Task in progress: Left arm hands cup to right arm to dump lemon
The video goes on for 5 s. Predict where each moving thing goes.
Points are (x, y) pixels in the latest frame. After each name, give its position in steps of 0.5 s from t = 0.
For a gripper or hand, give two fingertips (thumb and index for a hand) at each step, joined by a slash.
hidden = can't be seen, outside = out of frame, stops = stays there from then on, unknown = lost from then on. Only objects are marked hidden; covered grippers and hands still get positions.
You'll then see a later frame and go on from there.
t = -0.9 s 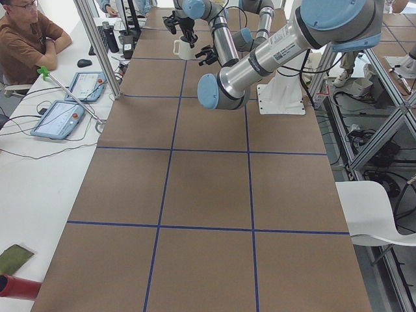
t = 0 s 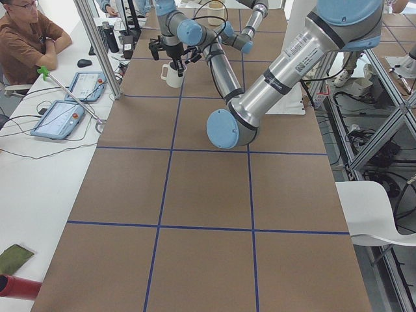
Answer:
white mug: (174, 75) (182, 111) (189, 140) (194, 161) (195, 166) (195, 171) (196, 174) (197, 176) stops
robot's left gripper: (181, 76)/(181, 75) (185, 114)/(185, 114) (192, 146)/(192, 145) (194, 166)/(194, 165) (194, 172)/(195, 171) (195, 175)/(195, 174) (196, 178)/(196, 177) (196, 183)/(196, 178) (187, 180)/(189, 163) (180, 176)/(182, 156) (176, 198)/(180, 176)
robot's right gripper: (185, 63)/(183, 55) (174, 54)/(172, 46) (173, 43)/(171, 36) (177, 31)/(176, 26) (180, 29)/(179, 23) (181, 29)/(179, 23) (181, 28)/(180, 23) (181, 28)/(180, 22) (182, 26)/(180, 20) (189, 18)/(186, 12) (199, 12)/(195, 6)

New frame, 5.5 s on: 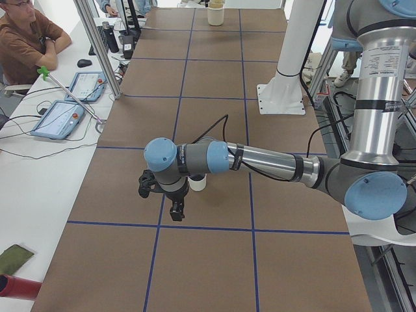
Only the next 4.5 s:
seated man's hand: (47, 39)/(53, 41) (47, 39)/(53, 41) (47, 39)/(53, 41) (47, 39)/(53, 41) (47, 39)/(53, 41) (47, 39)/(53, 41) (47, 39)/(53, 41) (47, 37)/(54, 40) (46, 44)/(50, 47) (44, 55)/(43, 60)
robot's left gripper: (182, 216)/(186, 193) (186, 217)/(188, 193) (190, 211)/(193, 188) (199, 214)/(201, 190) (200, 215)/(202, 191) (202, 229)/(203, 205) (203, 234)/(203, 210) (198, 230)/(200, 205) (196, 226)/(198, 202) (194, 226)/(197, 202)

